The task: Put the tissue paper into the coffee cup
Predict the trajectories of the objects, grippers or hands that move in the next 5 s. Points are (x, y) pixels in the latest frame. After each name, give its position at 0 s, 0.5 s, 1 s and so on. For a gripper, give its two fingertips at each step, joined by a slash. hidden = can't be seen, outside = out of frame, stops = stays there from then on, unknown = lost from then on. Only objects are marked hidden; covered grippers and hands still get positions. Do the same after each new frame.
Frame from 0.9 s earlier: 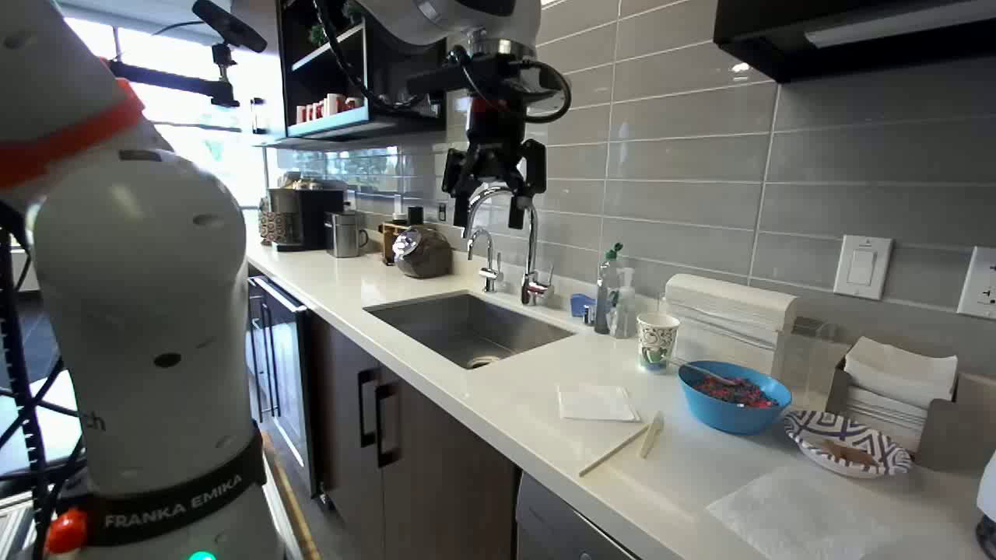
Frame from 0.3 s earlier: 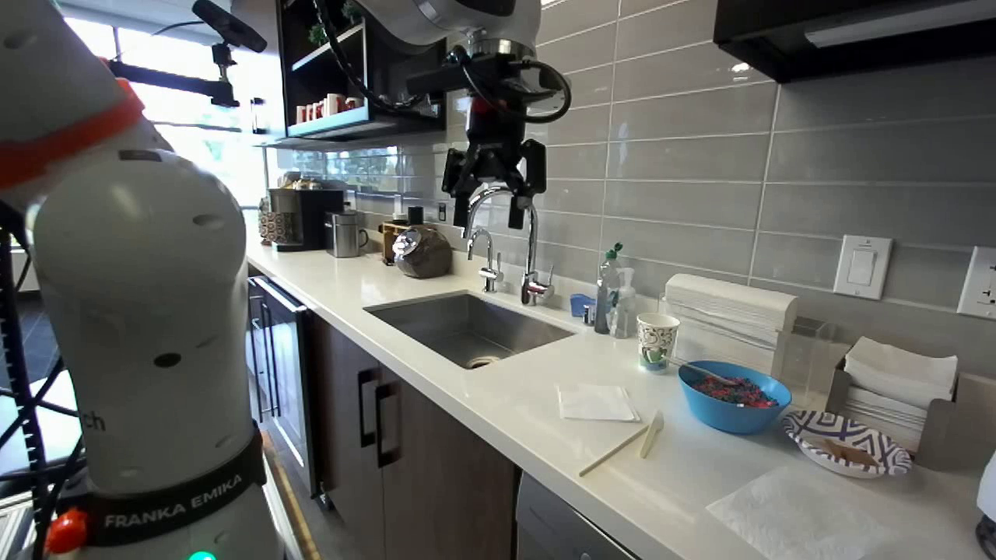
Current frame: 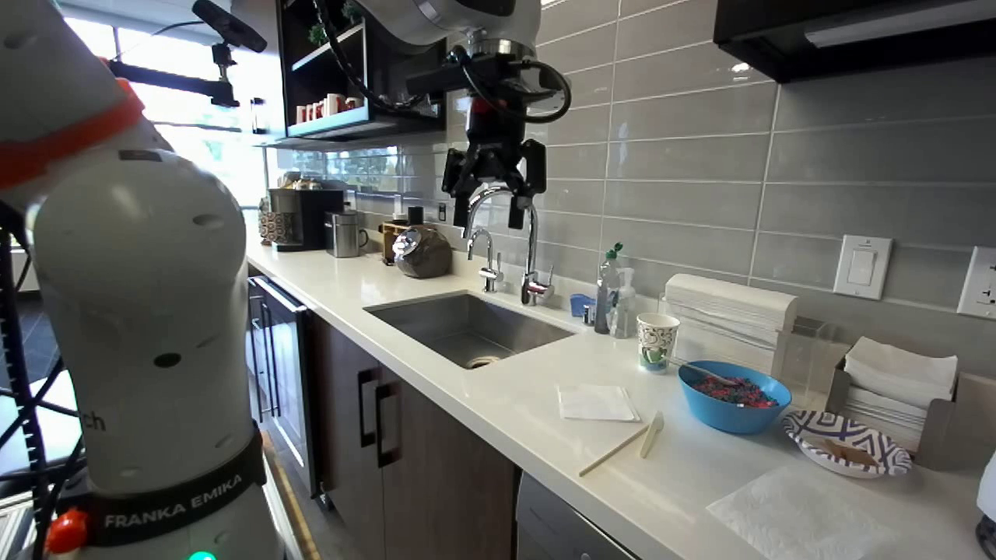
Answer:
white tissue paper: (596, 403) (596, 403) (596, 403) (596, 403) (596, 403) (596, 403) (596, 403) (596, 403) (596, 403) (599, 390) (602, 370)
gripper: (516, 229)/(464, 228) (536, 234)/(488, 231) (572, 270)/(528, 262) (595, 321)/(554, 309) (597, 316)/(555, 303) (605, 343)/(565, 328) (614, 377)/(575, 359) (617, 397)/(578, 378) (610, 409)/(581, 393) (603, 401)/(595, 397) (602, 371)/(602, 371)

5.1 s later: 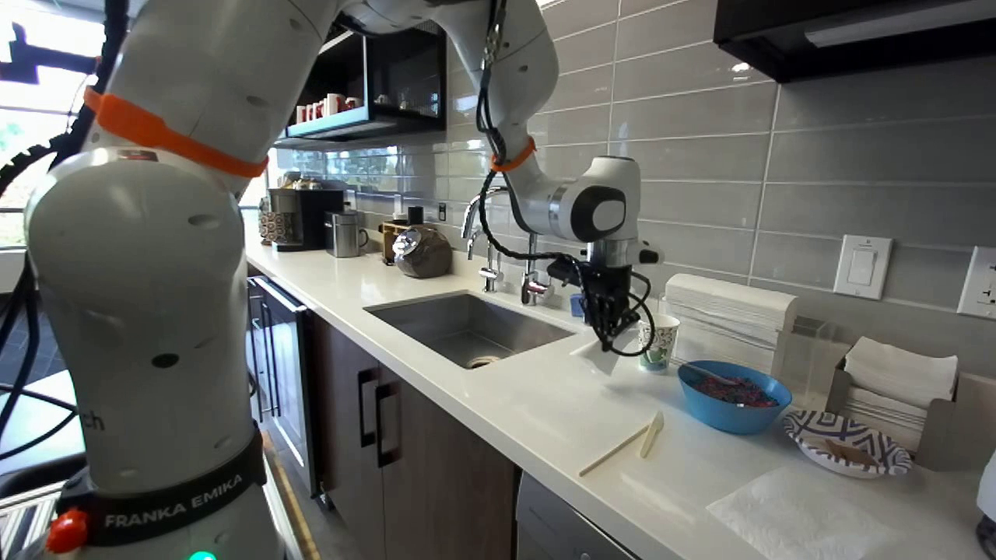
white tissue paper: (604, 350) (625, 289) (652, 263) (669, 283) (672, 297) (676, 297) (680, 297) (676, 313) (661, 320) stops
gripper: (606, 352)/(605, 352) (626, 280)/(625, 280) (658, 257)/(657, 256) (670, 286)/(669, 285) (672, 297)/(672, 297) (676, 289)/(675, 289) (682, 295)/(682, 295) (678, 315)/(677, 315) (680, 316)/(667, 307) (681, 304)/(654, 287) (656, 295)/(627, 282)

